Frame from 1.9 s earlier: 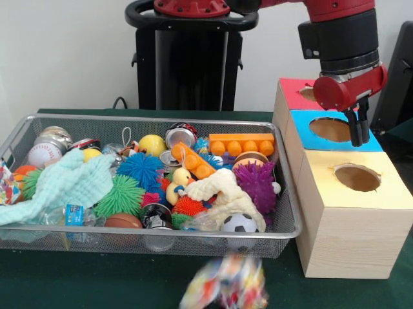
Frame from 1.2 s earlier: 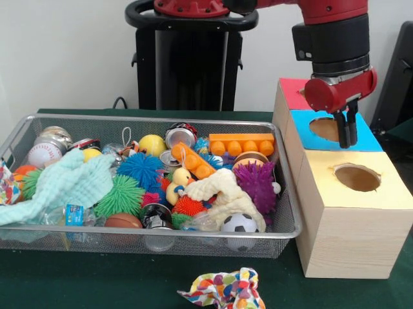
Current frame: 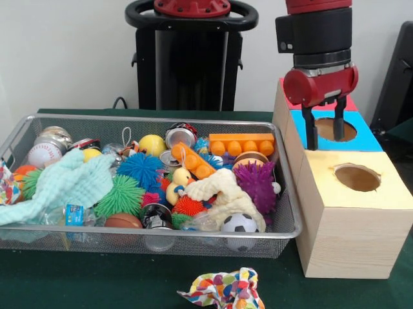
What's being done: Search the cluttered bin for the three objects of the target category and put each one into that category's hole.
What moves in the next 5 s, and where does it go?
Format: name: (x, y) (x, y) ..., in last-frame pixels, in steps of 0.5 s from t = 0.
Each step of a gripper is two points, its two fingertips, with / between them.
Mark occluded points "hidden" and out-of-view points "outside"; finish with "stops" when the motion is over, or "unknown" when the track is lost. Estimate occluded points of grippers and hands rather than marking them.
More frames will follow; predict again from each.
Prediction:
gripper: (331, 142)/(313, 149) (322, 146)/(304, 152) (302, 155)/(283, 159) (287, 175)/(263, 179) (278, 195)/(254, 202) (283, 211)/(259, 218) (288, 231)/(263, 237) (286, 257)/(262, 264) (264, 271)/(241, 280) (257, 279)/(235, 289) (250, 278)/(229, 288)

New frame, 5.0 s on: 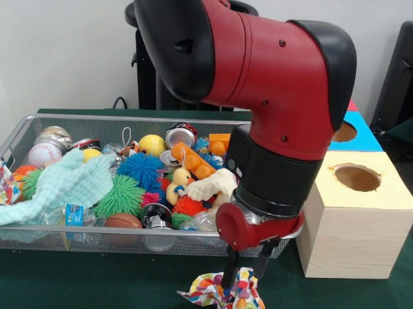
colorful polka-dot cloth: (226, 292) (226, 292) (226, 292) (226, 292) (226, 292) (224, 292) (219, 293) (211, 294) (203, 295) stops
gripper: (252, 279)/(231, 289) (247, 278)/(227, 287) (246, 278)/(225, 288) (246, 278)/(225, 288) (245, 278)/(225, 288) (244, 278)/(224, 288) (238, 278)/(218, 287) (234, 277)/(213, 286) (221, 281)/(221, 281) (217, 279)/(217, 279) (218, 279)/(218, 279)

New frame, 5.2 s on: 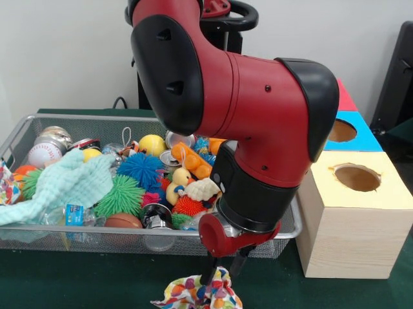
colorful polka-dot cloth: (201, 294) (202, 293) (203, 293) (205, 291) (208, 290) (215, 289) (216, 279) (218, 242) (236, 222) (263, 210) (283, 189)
gripper: (220, 278)/(215, 280) (228, 275)/(207, 284) (229, 275)/(209, 284) (229, 276)/(210, 286) (224, 280)/(215, 284) (220, 282)/(220, 282) (223, 273)/(223, 273) (222, 238)/(222, 238) (237, 214)/(237, 214) (267, 204)/(267, 204) (284, 188)/(284, 188)

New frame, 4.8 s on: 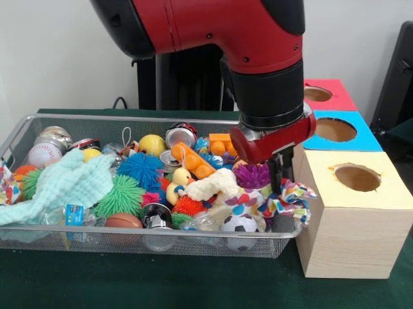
colorful polka-dot cloth: (275, 201) (291, 177) (307, 151) (324, 126) (343, 135) (356, 151) (359, 156) (363, 155) (369, 155) (367, 161) (357, 167)
gripper: (281, 191)/(281, 191) (295, 174)/(295, 174) (314, 137)/(314, 137) (331, 111)/(331, 111) (346, 122)/(346, 122) (363, 143)/(363, 143) (367, 151)/(367, 151) (368, 149)/(368, 149) (371, 150)/(371, 150) (369, 157)/(369, 157) (362, 158)/(362, 158)

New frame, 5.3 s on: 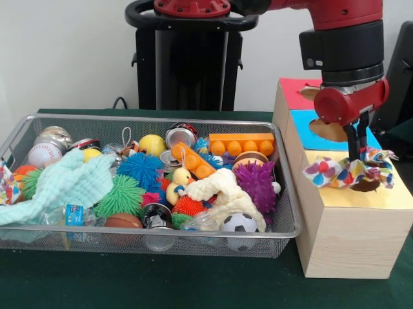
colorful polka-dot cloth: (350, 170) (347, 176) (348, 178) (350, 176) (351, 176) (346, 176) (340, 174) (333, 164) (326, 156) (322, 153) (320, 149)
gripper: (357, 161)/(357, 161) (352, 169)/(352, 169) (350, 175)/(350, 175) (346, 179)/(346, 179) (346, 179)/(346, 179) (342, 179)/(342, 179) (339, 176)/(339, 176) (330, 161)/(330, 161) (322, 155)/(322, 155) (319, 153)/(319, 153) (317, 148)/(317, 148)

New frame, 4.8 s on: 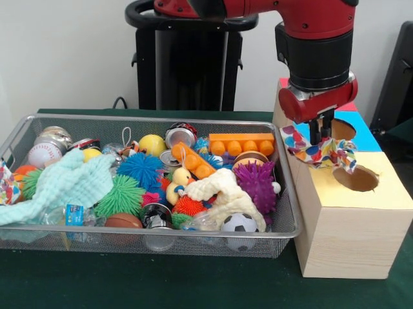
colorful polka-dot cloth: (319, 151) (322, 147) (330, 147) (345, 153) (355, 160) (367, 161) (369, 163) (367, 167) (363, 173) (358, 178) (359, 171)
gripper: (317, 150)/(317, 150) (320, 146)/(320, 146) (328, 146)/(328, 146) (344, 148)/(344, 148) (356, 158)/(356, 158) (364, 159)/(364, 159) (367, 160)/(367, 160) (362, 162)/(362, 162) (363, 168)/(363, 168) (357, 173)/(357, 173) (347, 167)/(347, 167)

